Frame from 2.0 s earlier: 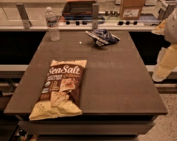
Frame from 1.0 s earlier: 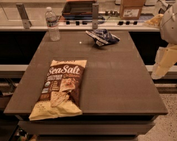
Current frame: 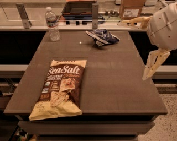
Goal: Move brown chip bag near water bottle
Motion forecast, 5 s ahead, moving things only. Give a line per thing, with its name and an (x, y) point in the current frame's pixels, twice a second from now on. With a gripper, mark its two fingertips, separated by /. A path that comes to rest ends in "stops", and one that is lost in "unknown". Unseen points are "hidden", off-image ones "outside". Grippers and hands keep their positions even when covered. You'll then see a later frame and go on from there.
robot gripper with yellow fingers: (118, 24)/(144, 79) (116, 24)/(145, 79) (110, 24)/(140, 78) (97, 25)/(130, 78) (78, 29)/(116, 78) (64, 39)/(103, 83) (51, 49)/(92, 87) (42, 58)/(84, 90) (39, 67)/(83, 90) (41, 75)/(83, 91) (46, 80)/(82, 92)

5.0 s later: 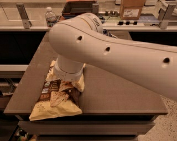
brown chip bag: (61, 90) (60, 89) (60, 88) (59, 88) (59, 88) (59, 88) (59, 88) (62, 77) (65, 70) (67, 64) (69, 57)
robot gripper with yellow fingers: (46, 80)/(82, 92) (52, 83)/(76, 90) (54, 83)/(72, 88) (54, 83)/(71, 87) (54, 83)/(70, 86) (54, 83)/(70, 86) (54, 83)/(70, 86) (58, 73)/(72, 77) (61, 65)/(74, 70) (64, 59)/(76, 64) (66, 52)/(77, 58)

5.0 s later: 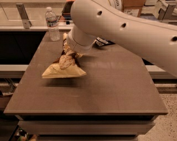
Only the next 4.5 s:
brown chip bag: (69, 57) (75, 52) (77, 44) (78, 36) (77, 30) (74, 28) (71, 29) (71, 31) (73, 35) (72, 36)
robot gripper with yellow fingers: (66, 52)/(77, 58) (72, 47)/(82, 52) (75, 39)/(84, 44) (75, 30)/(85, 35) (73, 24)/(83, 29) (70, 23)/(80, 28) (68, 24)/(77, 29) (68, 27)/(77, 32) (71, 31)/(80, 36) (70, 32)/(80, 37)

